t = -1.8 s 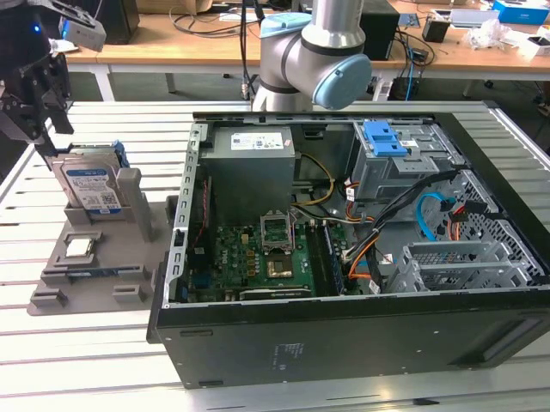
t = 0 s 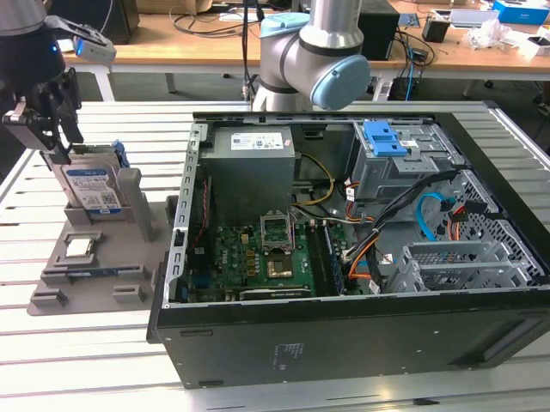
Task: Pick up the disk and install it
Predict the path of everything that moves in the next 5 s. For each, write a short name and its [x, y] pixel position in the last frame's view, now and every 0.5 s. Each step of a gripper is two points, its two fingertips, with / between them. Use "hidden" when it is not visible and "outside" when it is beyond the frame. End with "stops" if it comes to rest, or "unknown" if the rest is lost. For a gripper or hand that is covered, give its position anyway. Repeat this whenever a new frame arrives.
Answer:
hard disk in blue caddy: [95, 184] [95, 184] [95, 184] [95, 184] [95, 184] [93, 180] [92, 176] [90, 172] [89, 168] [87, 162] [84, 154]
gripper: [77, 145]/[66, 164] [81, 151]/[71, 171] [83, 157]/[74, 177] [85, 160]/[75, 180] [86, 160]/[77, 180] [91, 160]/[82, 180] [86, 161]/[77, 181] [86, 162]/[77, 182] [77, 149]/[71, 161] [74, 144]/[68, 156] [71, 136]/[64, 148]

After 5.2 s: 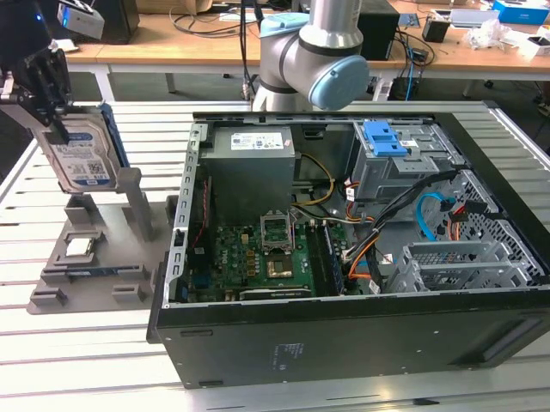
hard disk in blue caddy: [82, 151] [81, 147] [79, 143] [77, 138] [75, 132] [73, 127] [70, 123] [68, 118] [65, 110] [62, 103] [59, 95]
gripper: [69, 132]/[63, 144] [68, 127]/[61, 139] [66, 123]/[59, 135] [64, 118]/[57, 130] [61, 112]/[54, 123] [59, 106]/[51, 118] [56, 101]/[49, 113] [53, 94]/[45, 105] [50, 87]/[42, 98] [47, 80]/[39, 91] [44, 73]/[36, 83]

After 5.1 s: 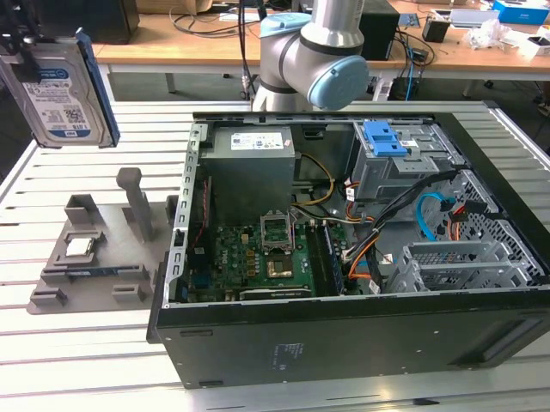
hard disk in blue caddy: [58, 94] [55, 85] [51, 75] [48, 66] [43, 55] [37, 40] [30, 22] [24, 8] [23, 5] [25, 5] [31, 5]
gripper: [43, 70]/[34, 81] [40, 62]/[31, 73] [35, 51]/[25, 61] [30, 39]/[20, 49] [24, 25]/[14, 35] [18, 10]/[6, 19] outside outside outside stops

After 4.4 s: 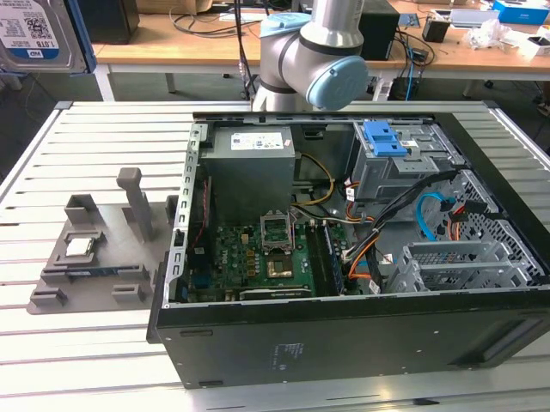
hard disk in blue caddy: [23, 5] [30, 5] [37, 5] [57, 5] [78, 5] [97, 5] [116, 5] [134, 5] [153, 5] [171, 5] [189, 5]

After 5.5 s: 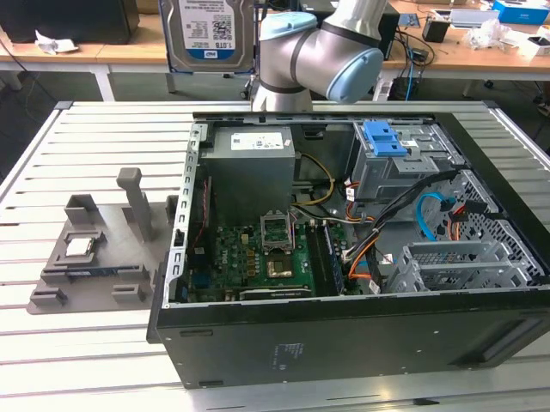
hard disk in blue caddy: [207, 5] [235, 5] [255, 5] [275, 5] [291, 5] [311, 5] [327, 5] [335, 6] [338, 7] [341, 10] [343, 11]

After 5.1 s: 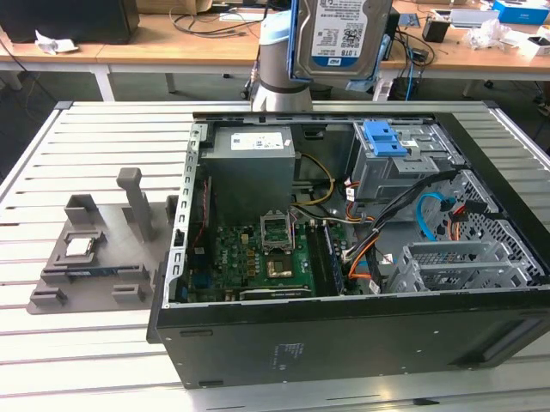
hard disk in blue caddy: [343, 11] [345, 13] [348, 15] [351, 19] [355, 23] [359, 28] [364, 34] [368, 39] [373, 46] [378, 53] [382, 59]
gripper: outside outside outside outside outside outside/[358, 4] outside/[362, 9] [360, 5]/[367, 15] [365, 12]/[373, 22] [370, 17]/[378, 29] [375, 24]/[384, 36]

